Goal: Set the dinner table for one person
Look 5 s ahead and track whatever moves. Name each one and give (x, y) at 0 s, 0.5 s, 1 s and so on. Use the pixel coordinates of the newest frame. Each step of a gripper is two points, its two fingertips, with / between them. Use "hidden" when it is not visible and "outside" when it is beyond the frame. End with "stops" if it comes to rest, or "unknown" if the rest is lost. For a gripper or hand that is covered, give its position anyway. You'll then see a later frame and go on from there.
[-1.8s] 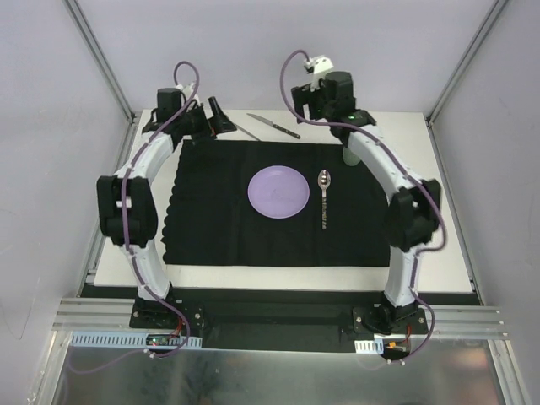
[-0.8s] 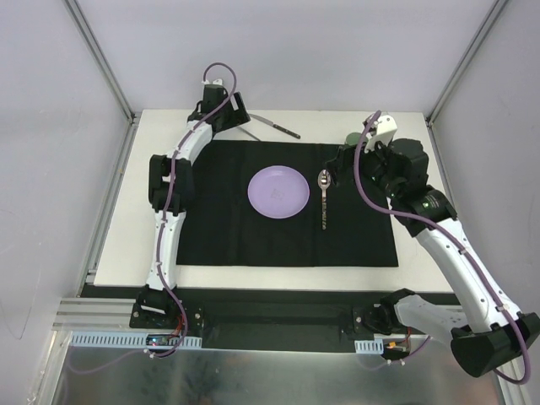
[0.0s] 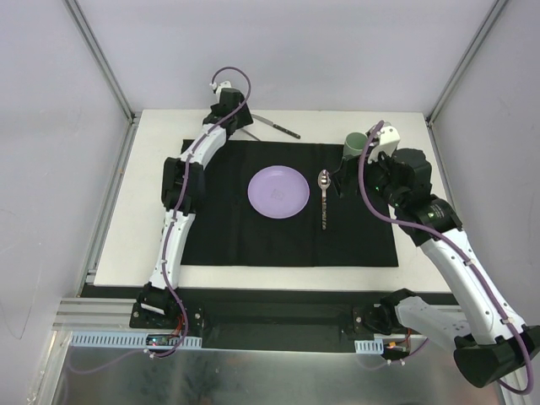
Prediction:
robot's left gripper: (231, 124)/(247, 119) (240, 120)/(242, 119) (244, 119)/(245, 119) (241, 120)/(241, 119) (232, 127)/(232, 127) (233, 128)/(233, 127) (247, 118)/(247, 118) (259, 129)/(260, 129) (255, 134)/(255, 134) (242, 138)/(242, 138) (229, 138)/(230, 138)
robot's right gripper: (331, 174)/(359, 166) (332, 175)/(361, 166) (334, 175)/(363, 167) (338, 178)/(367, 170) (340, 176)/(369, 169) stops

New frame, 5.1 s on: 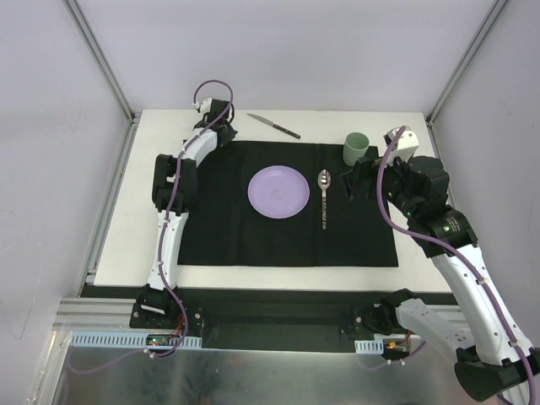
robot's left gripper: (228, 138)/(229, 138) (244, 121)/(246, 120) (228, 120)/(234, 117) (221, 129)/(226, 127) (222, 135)/(227, 133) (218, 136)/(224, 133) (220, 136)/(225, 132) (223, 134)/(225, 132) stops

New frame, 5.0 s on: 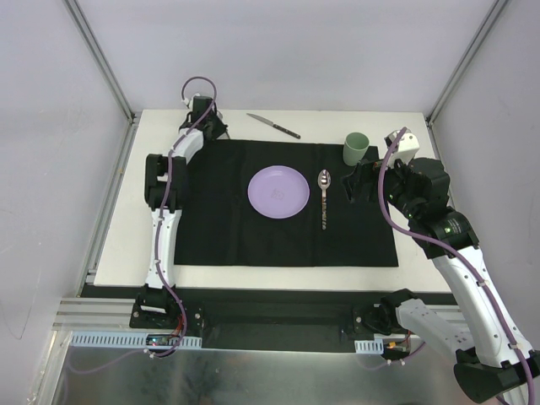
silver fork: (221, 121) (219, 106) (214, 110) (201, 142) (194, 184) (200, 195) (203, 194) (207, 195) (210, 196) stops
robot's left gripper: (224, 129)/(225, 129) (220, 107)/(221, 106) (215, 109)/(216, 108) (201, 134)/(202, 133) (197, 188)/(199, 188) (198, 193)/(200, 193) (199, 189)/(201, 189) (209, 194)/(211, 194) (210, 193)/(212, 194) (207, 193)/(215, 195) (198, 172)/(212, 173)
robot's right gripper: (343, 178)/(373, 172) (343, 178)/(372, 172) (342, 179)/(372, 172) (340, 183)/(369, 176) (342, 198)/(369, 191) (347, 209)/(374, 202) (346, 214)/(373, 208) stops

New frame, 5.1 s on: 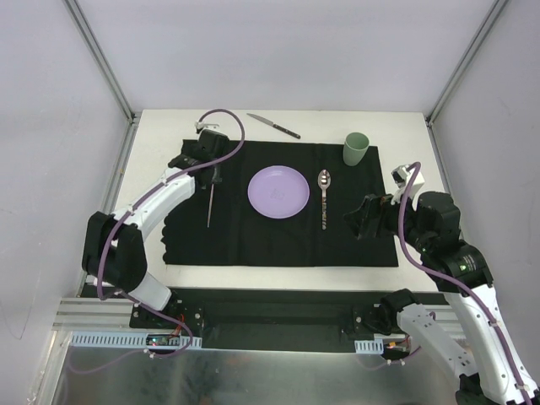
robot's left gripper: (203, 175)/(209, 175) (206, 188)/(211, 188) (212, 186)/(217, 187) (212, 176)/(216, 176) (211, 176)/(214, 176) (211, 175)/(212, 175) (209, 174)/(209, 174) (214, 174)/(214, 174) (224, 175)/(225, 175) (225, 162)/(226, 162) (239, 174)/(239, 174)

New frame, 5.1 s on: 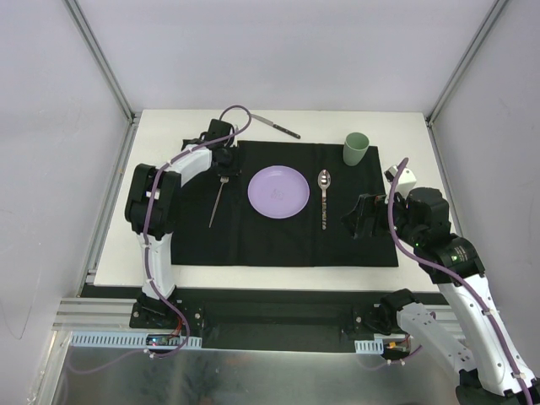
robot's left gripper: (240, 176)/(240, 176) (237, 177)/(237, 177) (233, 178)/(234, 178) (229, 177)/(229, 177) (228, 177)/(228, 177) (235, 171)/(235, 171) (234, 173)/(235, 173) (233, 173)/(233, 173) (230, 172)/(230, 172) (232, 172)/(233, 172) (250, 159)/(251, 159)

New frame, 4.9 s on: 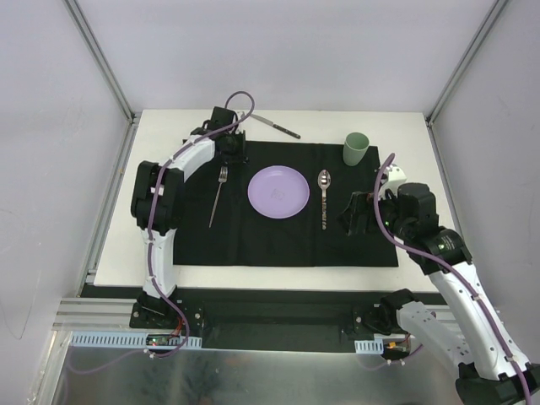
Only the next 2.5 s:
robot's left gripper: (248, 162)/(249, 162) (249, 153)/(252, 153) (240, 164)/(246, 163) (237, 169)/(243, 168) (231, 172)/(238, 171) (228, 175)/(234, 174)
robot's right gripper: (338, 217)/(365, 213) (334, 216)/(360, 212) (319, 194)/(346, 188) (296, 158)/(321, 149) (284, 135)/(306, 131) (287, 125)/(303, 130)

